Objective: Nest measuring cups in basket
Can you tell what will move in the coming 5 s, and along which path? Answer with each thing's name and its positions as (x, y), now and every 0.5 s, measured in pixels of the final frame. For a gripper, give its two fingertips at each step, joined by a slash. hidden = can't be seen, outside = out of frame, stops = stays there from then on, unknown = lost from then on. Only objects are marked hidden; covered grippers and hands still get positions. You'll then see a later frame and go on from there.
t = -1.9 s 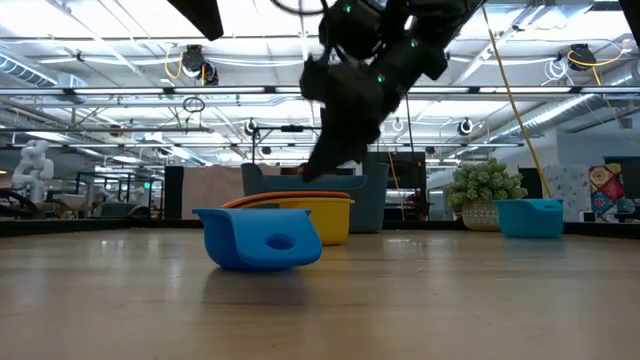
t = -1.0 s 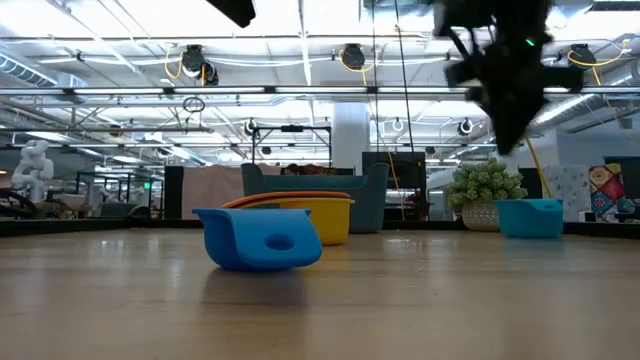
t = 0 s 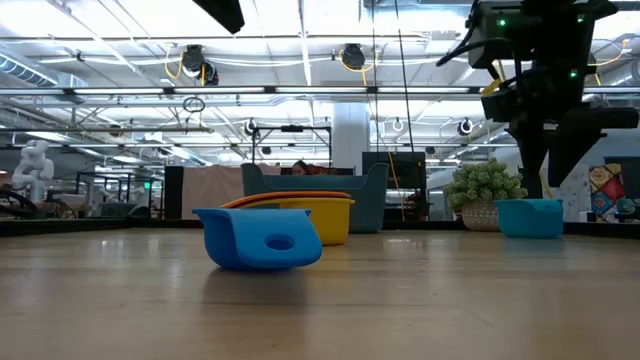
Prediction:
teal measuring cup: (530, 218) (527, 217) (523, 216) (519, 218) (519, 217) (519, 217) (521, 217) (510, 209) (475, 202) (449, 201) (419, 184)
robot's left gripper: (238, 33)/(241, 28) (226, 35)/(227, 30) (215, 31)/(216, 27) (213, 32)/(214, 28) (206, 36)/(207, 33) (204, 33)/(204, 31) (204, 33)/(204, 30) (205, 34)/(205, 31) stops
robot's right gripper: (556, 185)/(535, 178) (565, 196)/(544, 190) (575, 214)/(550, 208) (526, 183)/(510, 179) (534, 185)/(529, 177) (547, 208)/(540, 202) (546, 211)/(541, 207) (541, 210)/(541, 210) (477, 173)/(477, 173) (455, 190)/(455, 190) (443, 170)/(443, 170)

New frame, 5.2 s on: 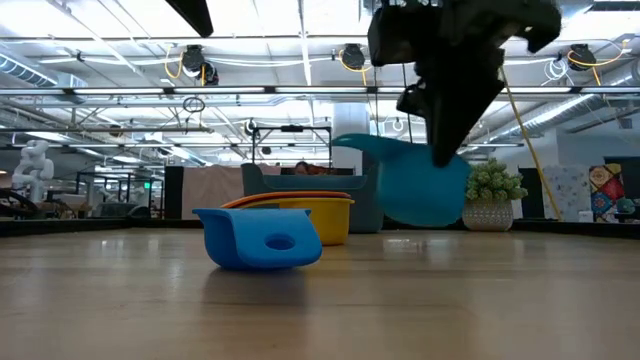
teal measuring cup: (413, 178) (407, 209) (412, 213) stops
stack of yellow, purple, red and orange measuring cups: (302, 214) (302, 214) (302, 214) (302, 214) (302, 214) (302, 214) (302, 214) (302, 214) (299, 214) (292, 213) (285, 205)
robot's left gripper: (209, 38)/(211, 36) (214, 40)/(216, 38) (226, 47)/(229, 46) (256, 102)/(264, 101) (285, 150)/(300, 147) (279, 157)/(315, 149) (288, 193)/(321, 189) (287, 213)/(319, 213) (288, 215)/(297, 216) (290, 215)/(292, 215) (288, 201)/(290, 200)
robot's right gripper: (433, 163)/(433, 163) (433, 195)/(431, 195) (413, 113)/(399, 127) (436, 55)/(426, 68) (464, 66)/(453, 77) (484, 107)/(471, 113) (492, 58)/(479, 72) (500, 41)/(487, 58) stops

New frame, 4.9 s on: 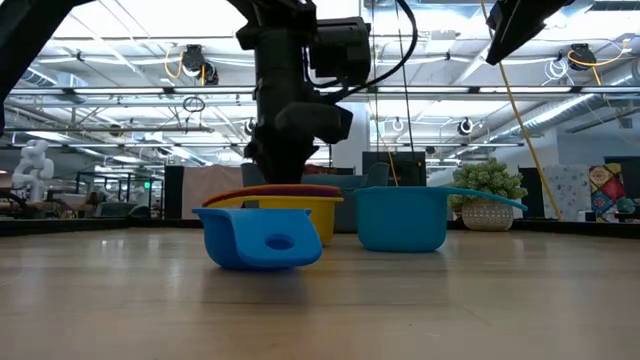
teal measuring cup: (416, 215) (416, 215) (416, 215) (416, 215) (416, 215) (415, 215) (414, 215) (402, 216) (402, 216) (402, 216) (374, 216)
stack of yellow, purple, red and orange measuring cups: (286, 211) (279, 181) (290, 172) (313, 127) (334, 98) (333, 99) (332, 100) (330, 102) (325, 106) (319, 111) (317, 111)
robot's left gripper: (288, 211)/(290, 211) (281, 186)/(282, 185) (293, 180)/(294, 179) (331, 118)/(333, 116) (332, 113)/(335, 111) (332, 113)/(334, 111) (332, 114)/(333, 112) (330, 115)/(332, 114) (326, 118)/(328, 117) (319, 121)/(321, 120) (318, 121)/(320, 120)
robot's right gripper: (503, 40)/(491, 58) (502, 36)/(489, 54) (502, 36)/(489, 54) (503, 43)/(491, 59) (535, 114)/(520, 124) (551, 193)/(527, 200) (522, 228)/(522, 228) (448, 136)/(448, 136) (526, 164)/(526, 164) (492, 252)/(492, 252) (425, 196)/(425, 196)

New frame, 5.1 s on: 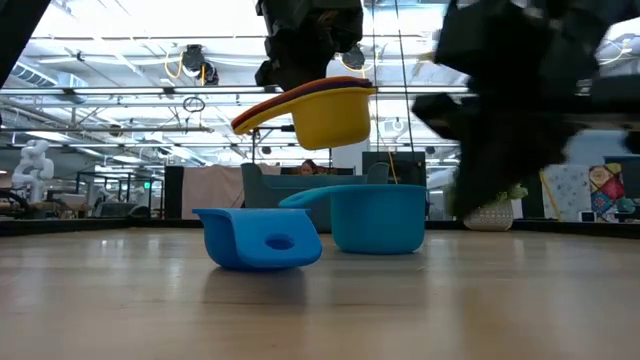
teal measuring cup: (367, 216) (367, 216) (358, 213) (350, 211) (346, 217) (347, 217) (347, 217) (347, 217) (347, 217) (347, 217) (342, 217)
stack of yellow, purple, red and orange measuring cups: (317, 111) (355, 85) (346, 131) (338, 177) (335, 204) stops
robot's left gripper: (318, 121)/(320, 120) (346, 102)/(349, 100) (333, 145)/(338, 144) (317, 165)/(331, 162) (319, 161)/(345, 154) (294, 120)/(320, 107) (258, 95)/(284, 79) (311, 114)/(332, 99) (331, 121)/(331, 121) (344, 147)/(344, 147) (340, 198)/(340, 198)
robot's right gripper: (459, 208)/(459, 208) (488, 121)/(488, 121) (480, 100)/(480, 100) (476, 97)/(476, 97) (479, 99)/(479, 99) (493, 107)/(493, 107) (491, 82)/(491, 82) (488, 78)/(488, 78) (486, 76)/(486, 76) (478, 67)/(478, 67) (474, 61)/(474, 61)

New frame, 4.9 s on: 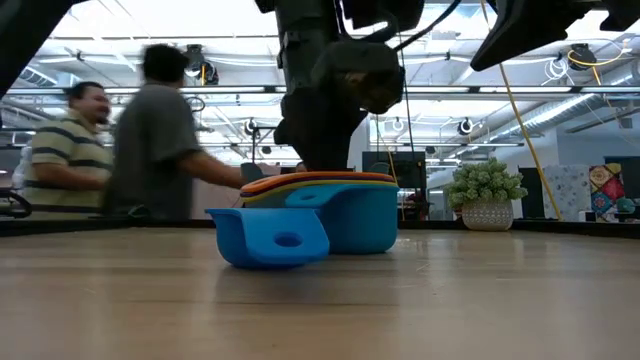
teal measuring cup: (347, 217) (326, 217) (307, 217) (301, 217) stops
stack of yellow, purple, red and orange measuring cups: (335, 205) (317, 205) (302, 207) (296, 207) stops
small blue measuring cup: (269, 238) (269, 238) (269, 238) (269, 238) (269, 238) (269, 238) (269, 238) (269, 238) (276, 242) (228, 249) (198, 234)
robot's left gripper: (338, 197)/(338, 197) (340, 218)/(340, 218) (322, 220)/(322, 220) (317, 186)/(319, 186) (280, 128)/(289, 123) (216, 164)/(232, 168) (248, 191)/(275, 190) (226, 189)/(251, 191) (205, 242)/(237, 248) (216, 247)/(225, 248) (197, 181)/(198, 181)
robot's right gripper: (475, 62)/(475, 62) (472, 59)/(472, 59) (472, 59)/(472, 59) (473, 61)/(473, 61) (488, 78)/(488, 78) (487, 76)/(487, 76) (490, 78)/(490, 78) stops

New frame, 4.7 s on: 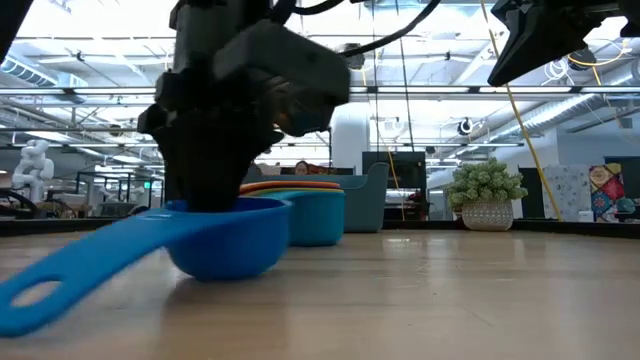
small blue measuring cup: (180, 251) (214, 220) (248, 188) (282, 157) (281, 168) (282, 184) (283, 191) stops
robot's left gripper: (203, 243)/(204, 243) (236, 127)/(237, 127) (288, 138)/(289, 138) (287, 166)/(288, 166) (287, 178)/(288, 178) (287, 177)/(289, 177) (276, 172)/(291, 170) (264, 127)/(294, 123) (231, 140)/(260, 143) (191, 173)/(203, 185) (214, 182)/(220, 186)
robot's right gripper: (493, 79)/(493, 79) (493, 79)/(493, 79) (495, 80)/(495, 80) (496, 80)/(496, 80) (495, 79)/(495, 79) (495, 80)/(495, 80) (495, 80)/(495, 80) (498, 95)/(498, 95) (520, 126)/(520, 126) (516, 116)/(516, 116) (510, 105)/(510, 105)

